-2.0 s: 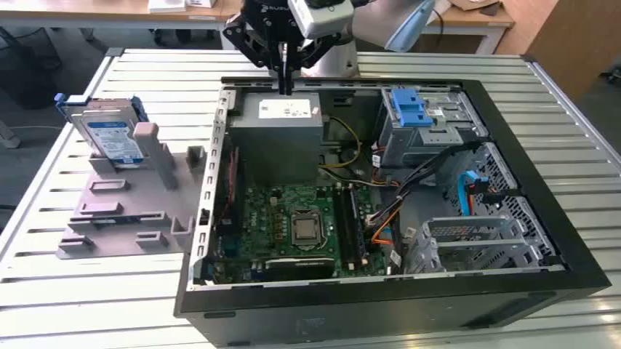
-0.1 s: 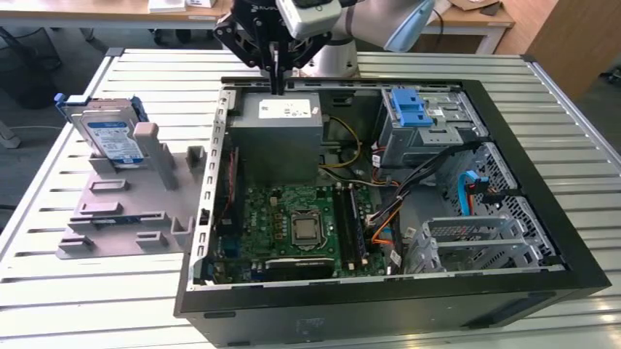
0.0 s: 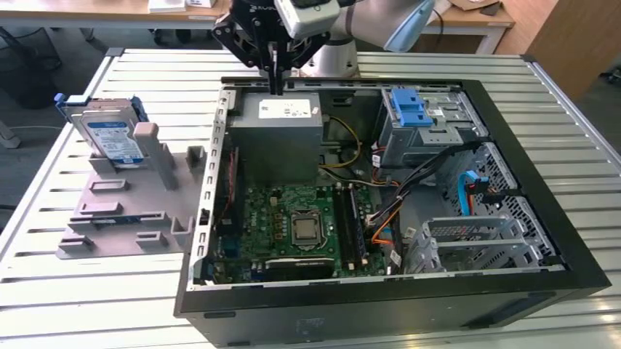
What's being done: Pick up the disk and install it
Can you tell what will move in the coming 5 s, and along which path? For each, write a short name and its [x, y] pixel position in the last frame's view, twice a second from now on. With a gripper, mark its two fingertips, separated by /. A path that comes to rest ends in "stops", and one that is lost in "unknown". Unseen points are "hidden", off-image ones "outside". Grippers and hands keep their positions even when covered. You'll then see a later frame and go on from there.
gripper: [280, 92]/[276, 92] [274, 92]/[270, 92] [269, 92]/[265, 92] [266, 92]/[263, 92] [264, 92]/[260, 92] [261, 92]/[257, 92] [259, 92]/[255, 92] [257, 92]/[253, 92] [255, 93]/[252, 92] stops

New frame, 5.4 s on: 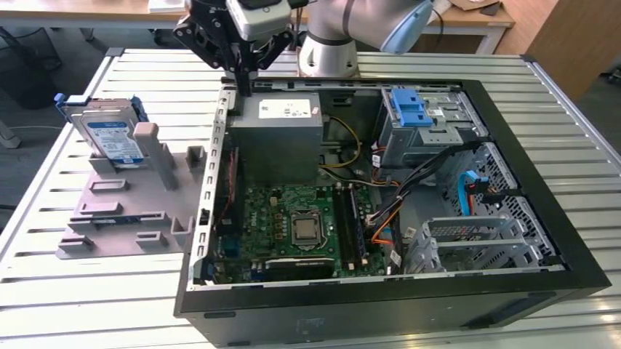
gripper: [249, 93]/[246, 93] [247, 93]/[244, 93] [245, 93]/[241, 93] [243, 93]/[239, 93] [241, 93]/[237, 93] [238, 94]/[235, 93] [236, 94]/[232, 94] [233, 94]/[229, 94] [230, 94]/[226, 94] [228, 94]/[224, 94] [225, 94]/[221, 94]

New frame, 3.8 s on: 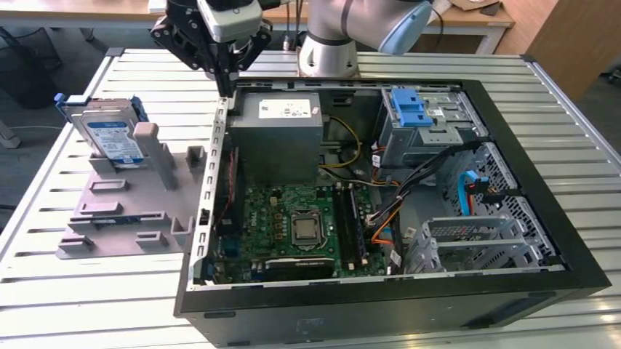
gripper: [231, 94]/[228, 94] [229, 94]/[225, 94] [226, 94]/[222, 94] [223, 94]/[219, 94] [221, 94]/[217, 94] [218, 94]/[214, 94] [215, 95]/[211, 95] [212, 95]/[209, 95] [210, 95]/[206, 95] [207, 95]/[203, 95] [204, 95]/[200, 95]

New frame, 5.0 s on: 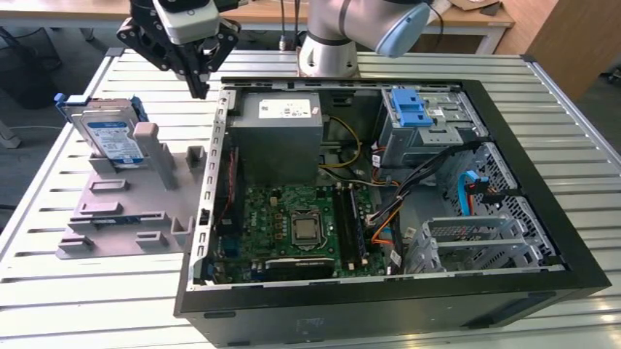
gripper: [204, 95]/[200, 95] [200, 95]/[196, 95] [194, 96]/[191, 95] [187, 95]/[183, 95] [184, 95]/[180, 95] [183, 95]/[179, 95] [179, 93]/[176, 93] [172, 91]/[168, 91] [164, 90]/[160, 90] [155, 90]/[151, 90] [147, 89]/[143, 89]

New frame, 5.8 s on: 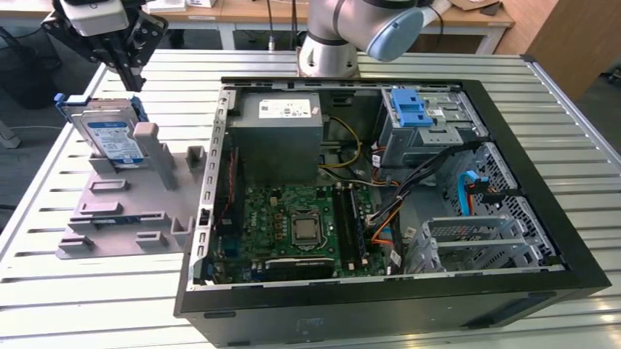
gripper: [139, 88]/[135, 88] [134, 87]/[131, 86] [128, 85]/[128, 85] [121, 83]/[121, 83] [107, 80]/[107, 80] [94, 78]/[93, 78] [88, 78]/[88, 78] [83, 78]/[83, 78] [70, 79]/[70, 79] stops

